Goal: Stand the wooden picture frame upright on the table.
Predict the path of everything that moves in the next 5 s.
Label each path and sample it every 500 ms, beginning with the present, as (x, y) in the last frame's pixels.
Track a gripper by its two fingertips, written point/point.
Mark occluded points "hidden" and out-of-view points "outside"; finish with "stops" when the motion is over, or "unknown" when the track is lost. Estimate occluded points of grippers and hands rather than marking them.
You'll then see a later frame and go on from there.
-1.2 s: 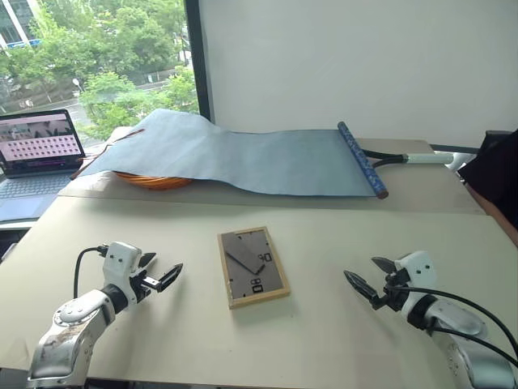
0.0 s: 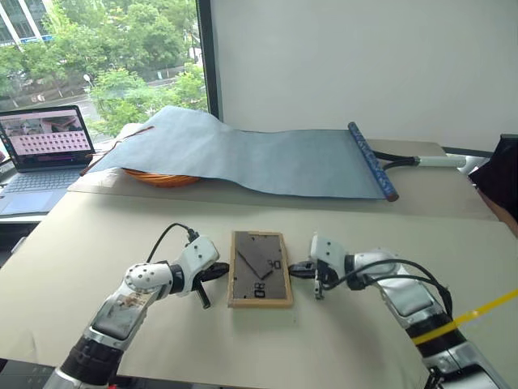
wooden picture frame: (259, 269) (257, 287) (257, 289) (260, 288) (266, 283) (265, 273) (262, 268) (259, 264) (255, 260) (257, 256) (259, 249)
left gripper: (226, 265)/(230, 267) (220, 285)/(224, 288) (213, 294)/(220, 298) (227, 300)/(236, 303) (252, 304)/(261, 303) (252, 297)/(257, 296) (248, 292)/(253, 291) (244, 287)/(249, 286) (239, 283)/(244, 281) (238, 279)/(243, 277) (232, 271)/(238, 272)
right gripper: (288, 268)/(289, 271) (293, 282)/(295, 284) (301, 284)/(303, 285) (301, 288)/(304, 290) (293, 292)/(295, 294) (292, 288)/(294, 288) (283, 283)/(285, 267) (273, 277)/(276, 246) (277, 257)/(279, 239) (285, 209)/(282, 241) (280, 224)/(280, 238)

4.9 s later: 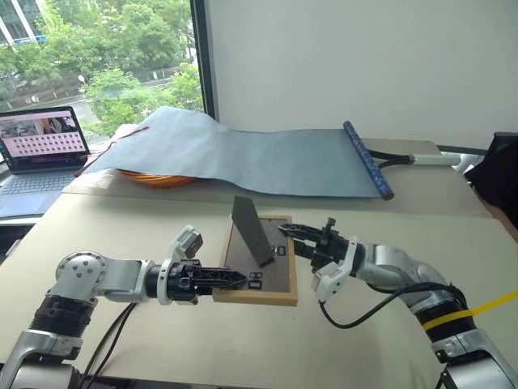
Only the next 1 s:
wooden picture frame: (257, 259) (263, 211) (277, 214)
left gripper: (241, 280)/(247, 279) (194, 238)/(204, 244) (193, 246)/(202, 256)
right gripper: (278, 228)/(279, 241) (285, 207)/(283, 226) (282, 242)/(279, 246)

